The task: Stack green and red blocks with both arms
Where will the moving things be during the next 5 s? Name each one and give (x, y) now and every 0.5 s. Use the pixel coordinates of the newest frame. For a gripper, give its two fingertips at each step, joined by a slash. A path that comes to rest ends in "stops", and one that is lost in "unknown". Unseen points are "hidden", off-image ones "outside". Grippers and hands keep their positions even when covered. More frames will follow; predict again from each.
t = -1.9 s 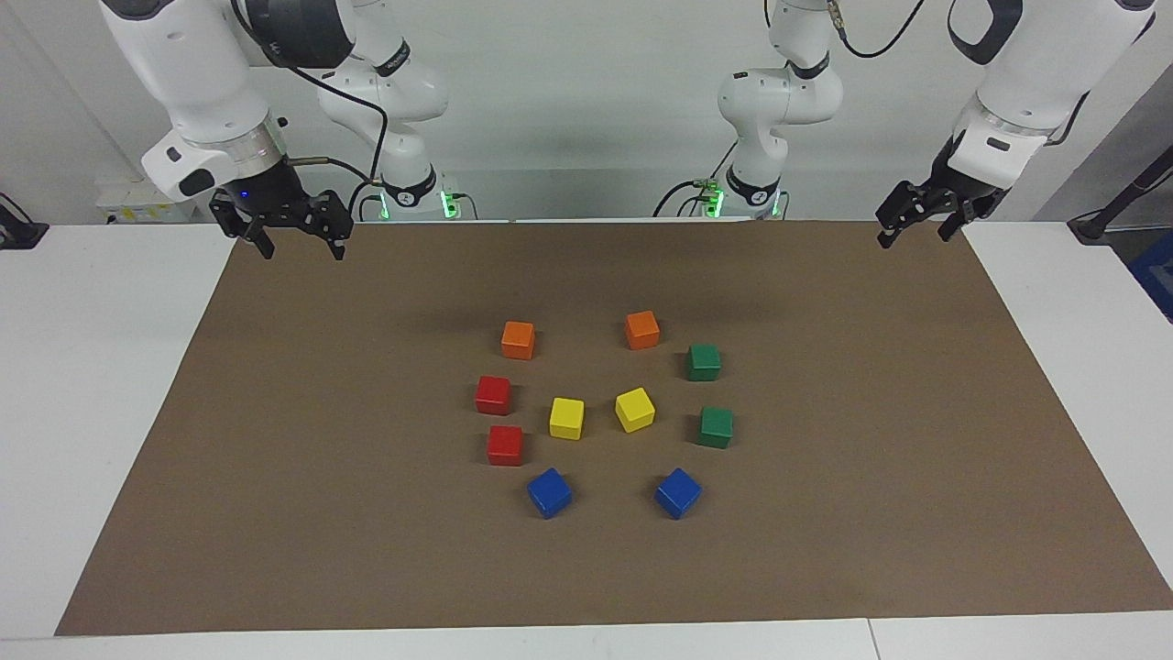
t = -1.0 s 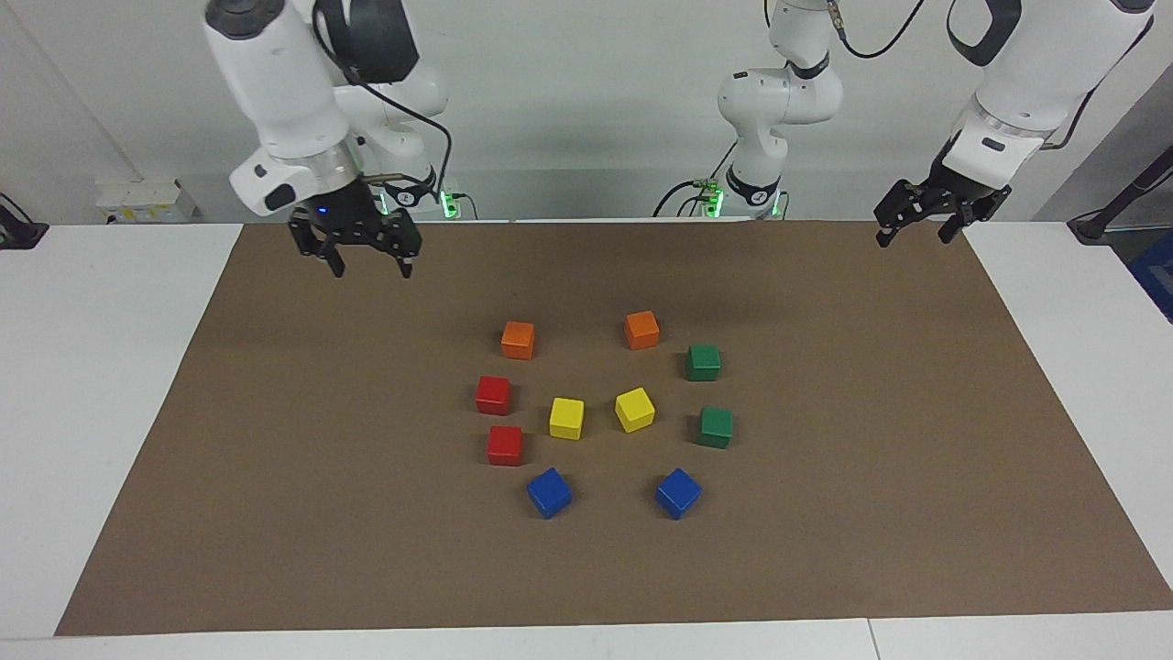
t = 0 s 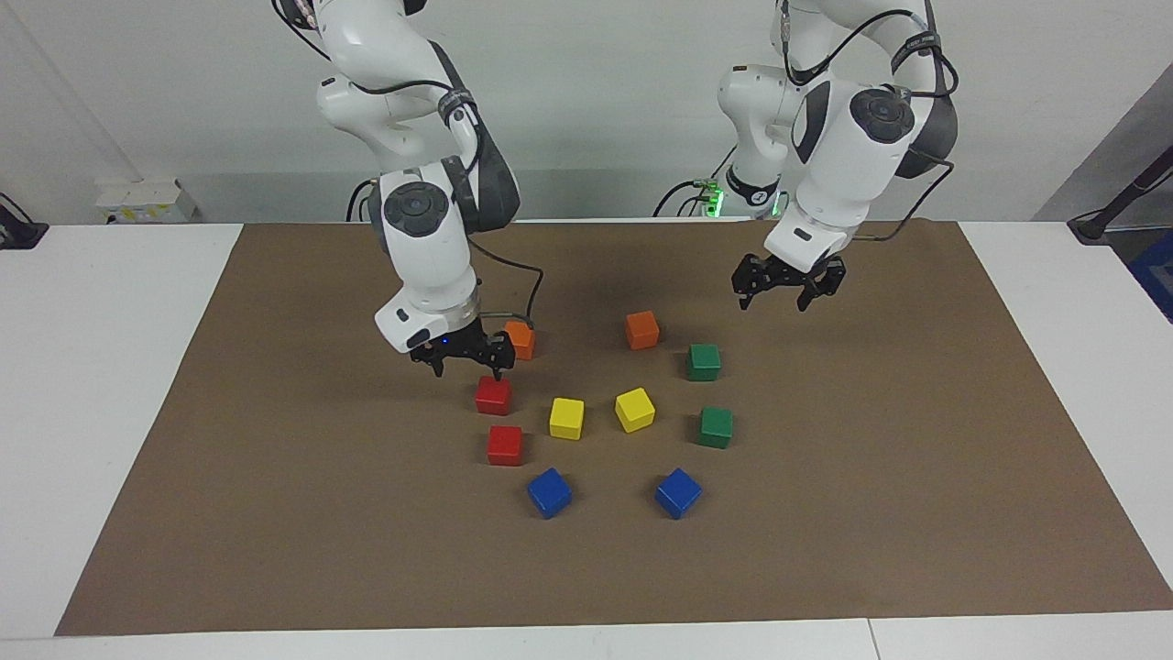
red block: (493, 394) (493, 394) (493, 394) (493, 394) (493, 394) (493, 394) (490, 394) (396, 404) (346, 414) (347, 419) (353, 421)
green block: (702, 361) (702, 361) (702, 361) (702, 361) (702, 361) (702, 361) (702, 361) (702, 361) (701, 362) (778, 342) (888, 314)
robot's left gripper: (747, 306)/(800, 307) (745, 312)/(797, 313) (739, 322)/(790, 324) (724, 332)/(775, 336) (706, 351)/(755, 355) (690, 360)/(738, 363) (680, 362)/(727, 365) (676, 362)/(723, 365) (684, 365)/(712, 367) (707, 361)/(735, 362) (873, 311)/(903, 309)
robot's right gripper: (441, 373)/(495, 378) (461, 397)/(513, 402) (476, 405)/(526, 410) (475, 405)/(526, 410) (469, 399)/(520, 405) (468, 397)/(518, 403) (471, 399)/(511, 404) (389, 405)/(422, 404) (323, 418)/(356, 415) (331, 425)/(363, 420) (337, 426)/(368, 422)

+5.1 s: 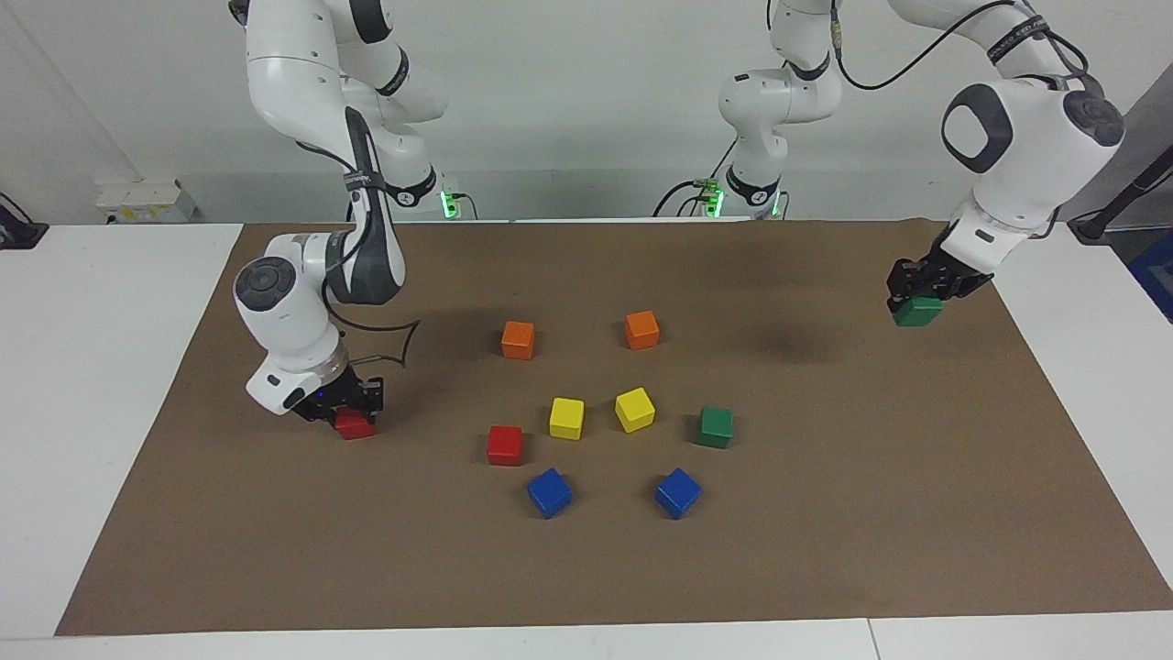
red block: (504, 446) (504, 446) (504, 446) (504, 446) (504, 446) (504, 446) (504, 446) (504, 446) (501, 444) (448, 422) (345, 389)
green block: (916, 310) (913, 328) (898, 339) (892, 347) stops
robot's left gripper: (898, 307)/(928, 307) (895, 328)/(922, 329) (882, 340)/(909, 341) (878, 348)/(904, 348) (876, 351)/(901, 351) (878, 349)/(913, 350) (901, 337)/(956, 343) (766, 364)/(821, 374) (720, 396)/(773, 409) (706, 411)/(758, 424) (705, 418)/(757, 430)
robot's right gripper: (338, 425)/(369, 421) (320, 415)/(375, 407) (342, 374)/(405, 371) (415, 420)/(477, 421) (454, 450)/(512, 453) (464, 458)/(521, 460) (472, 451)/(526, 452) (476, 449)/(529, 449) (480, 452)/(524, 452) (459, 425)/(491, 426) (325, 392)/(360, 390)

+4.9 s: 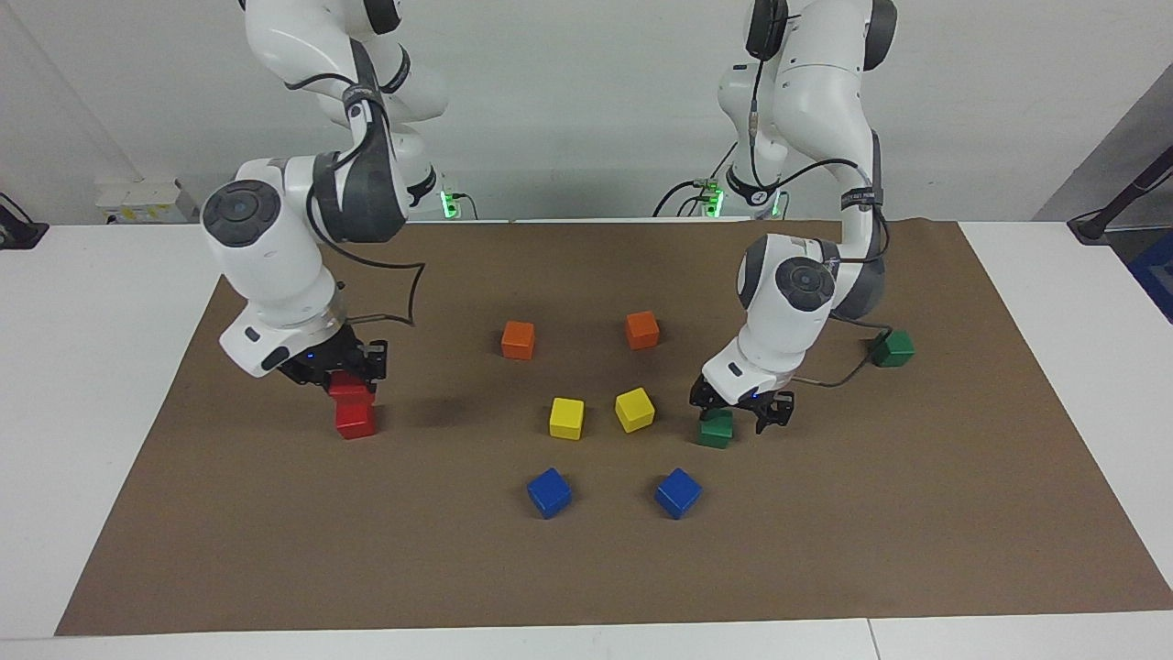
red block: (348, 385) (323, 414) (335, 409) (340, 407) stops
green block: (715, 427) (715, 427) (715, 427) (729, 415) (809, 374) (897, 345) (923, 333) (915, 334) stops
robot's left gripper: (706, 417)/(757, 429) (692, 422)/(742, 433) (694, 424)/(739, 433) (702, 417)/(731, 423) (793, 362)/(825, 364) (891, 330)/(921, 333) (903, 333)/(931, 334) (899, 337)/(925, 336) (894, 338)/(920, 337) (893, 338)/(920, 337) (892, 327)/(939, 326)
robot's right gripper: (337, 391)/(373, 388) (309, 421)/(343, 417) (323, 415)/(357, 411) (327, 416)/(360, 412) (330, 412)/(362, 407) (328, 413)/(361, 408) (328, 414)/(361, 409) (329, 415)/(362, 410) (327, 415)/(363, 410) (314, 413)/(371, 405) (305, 393)/(364, 385)

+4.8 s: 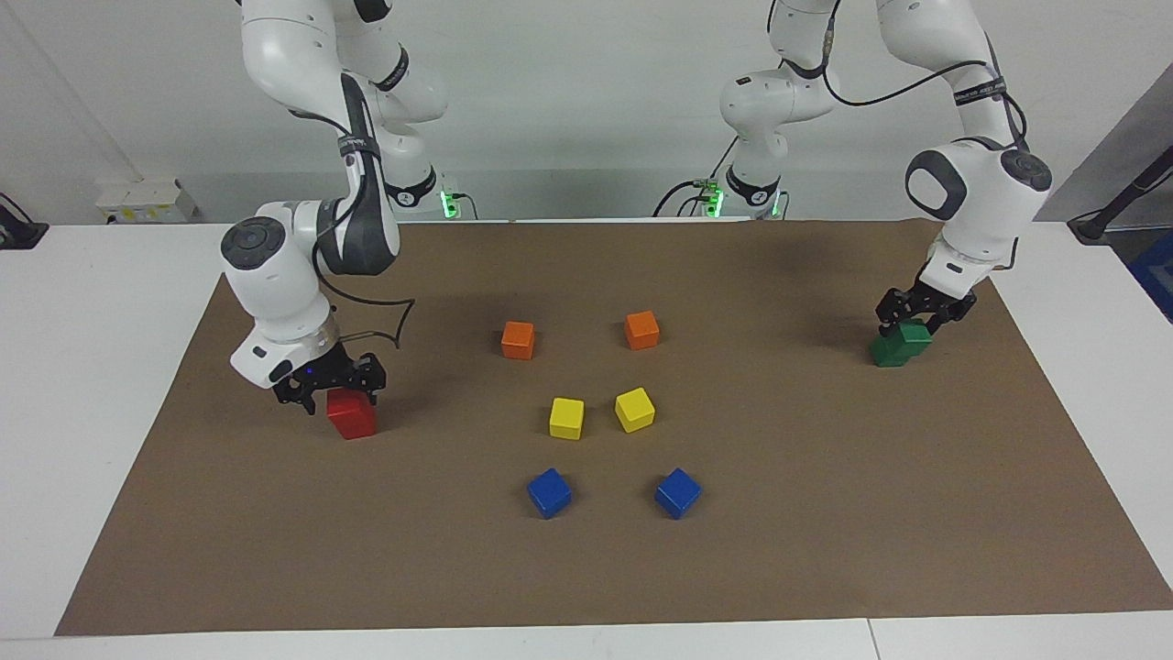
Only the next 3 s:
robot's left gripper: (888, 335)/(926, 333) (913, 311)/(962, 311) (939, 278)/(989, 272) (930, 274)/(985, 266) (913, 270)/(968, 265) (902, 254)/(959, 250) (901, 236)/(957, 232)
robot's right gripper: (314, 411)/(370, 403) (290, 343)/(354, 336) (264, 249)/(333, 243) (252, 230)/(322, 225) (243, 223)/(313, 218) stops

